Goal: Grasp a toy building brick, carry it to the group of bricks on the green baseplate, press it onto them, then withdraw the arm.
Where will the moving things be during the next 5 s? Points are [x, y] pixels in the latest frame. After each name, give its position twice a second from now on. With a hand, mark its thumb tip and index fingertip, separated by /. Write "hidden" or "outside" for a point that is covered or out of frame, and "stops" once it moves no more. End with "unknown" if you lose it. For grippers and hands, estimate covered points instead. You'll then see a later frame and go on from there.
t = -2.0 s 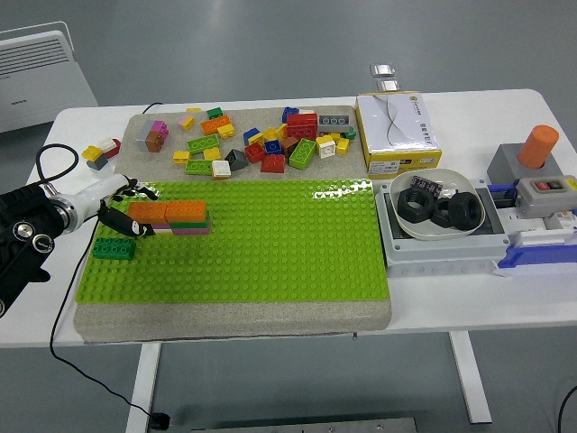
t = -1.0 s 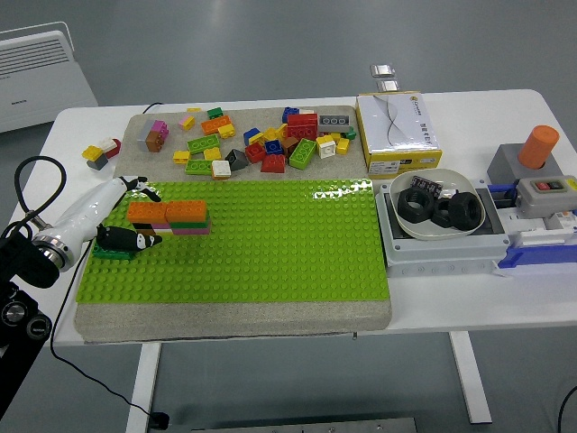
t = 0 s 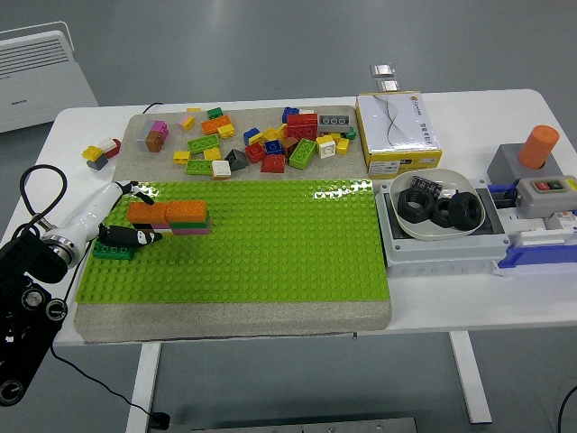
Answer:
white and black robot hand: [161, 236]/[153, 204] [162, 235]/[151, 205] [163, 235]/[152, 205] [161, 235]/[151, 206] [162, 231]/[151, 206] [161, 233]/[151, 207] [160, 230]/[150, 205] [163, 225]/[151, 197] [147, 226]/[137, 196] [162, 216]/[135, 198] [170, 216]/[143, 203]

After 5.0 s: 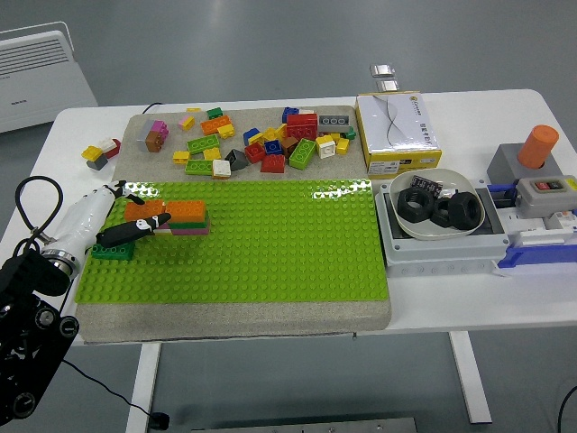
white and black robot hand: [170, 216]/[143, 203] [172, 221]/[147, 207] [174, 222]/[148, 206] [179, 225]/[152, 207] [175, 215]/[149, 200] [155, 198]/[129, 181] [122, 191]/[100, 167] [118, 198]/[100, 173] [98, 200]/[74, 174] [105, 196]/[82, 168] [101, 236]/[84, 207]

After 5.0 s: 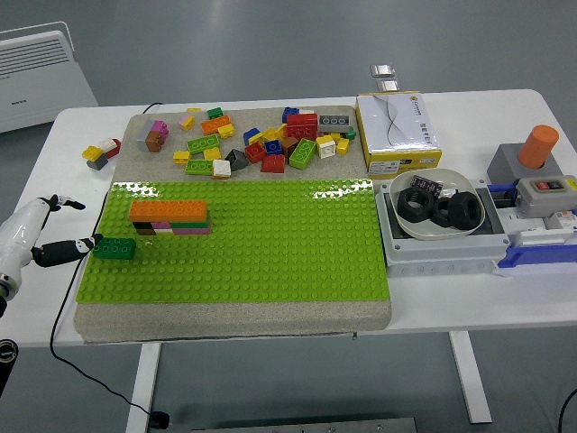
dark green brick: [114, 248] [114, 248] [114, 248] [114, 248] [114, 248] [114, 248] [115, 247] [115, 246] [109, 243] [105, 227] [144, 210]
white and black robot hand: [101, 236]/[84, 207] [101, 249]/[96, 220] [97, 256]/[100, 232] [107, 256]/[112, 234] [111, 255]/[118, 234] [109, 257]/[117, 234] [108, 258]/[115, 234] [110, 257]/[116, 235] [106, 256]/[107, 233] [103, 240]/[103, 216] [140, 223]/[144, 199]

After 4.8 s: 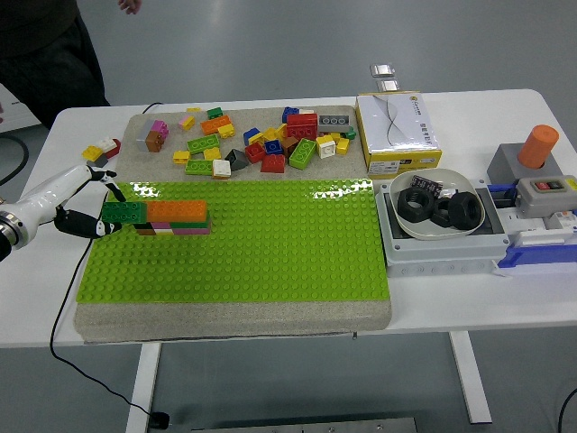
dark green brick: [124, 212] [176, 207] [186, 198] stops
small brown brick: [154, 142] [154, 142] [154, 142] [154, 142] [154, 142] hidden [159, 54] [181, 60] [202, 60] [178, 69] [125, 134]
joined grey and pink bricks: [151, 133] [151, 133] [151, 133] [151, 133] [151, 133] [148, 113] [151, 70] [160, 43] [163, 87] [160, 133] [160, 133]
white and black robot hand: [120, 226]/[124, 201] [170, 218]/[175, 195] [181, 208]/[184, 188] [181, 211]/[183, 190] [180, 214]/[183, 192] [182, 215]/[185, 193] [184, 216]/[187, 194] [184, 216]/[188, 194] stops
human hand on the left: [2, 110]/[1, 121] [87, 96]/[87, 105] [94, 78]/[97, 87] [120, 67]/[123, 75] [137, 64]/[139, 70] [130, 60]/[129, 68] [149, 41]/[140, 64] [167, 30]/[151, 58] [173, 56]/[157, 78] [159, 78]/[148, 98] [126, 122]/[116, 141]
human hand on the right: [121, 5]/[128, 12] [197, 22]/[200, 26] [261, 66]/[264, 71] [213, 92]/[213, 99] [173, 110]/[171, 119] [155, 104]/[147, 117] [158, 70]/[142, 77] [180, 50]/[174, 65] [200, 49]/[202, 69] [208, 47]/[211, 64] outside

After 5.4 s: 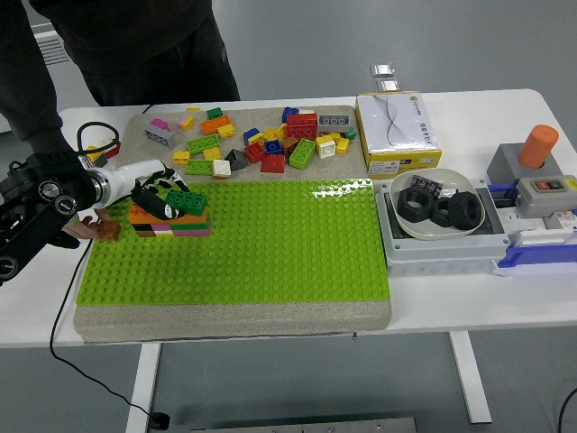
white and black robot hand: [182, 214]/[188, 191] [182, 215]/[189, 191] [179, 210]/[186, 182] [173, 196]/[171, 156] [203, 196]/[180, 166] [201, 209]/[178, 182] [200, 217]/[177, 193] stops
human hand on the left: [110, 219]/[97, 235] [132, 208]/[112, 230] [128, 208]/[113, 229] [123, 206]/[105, 226] [66, 151]/[49, 165] outside outside outside outside outside outside

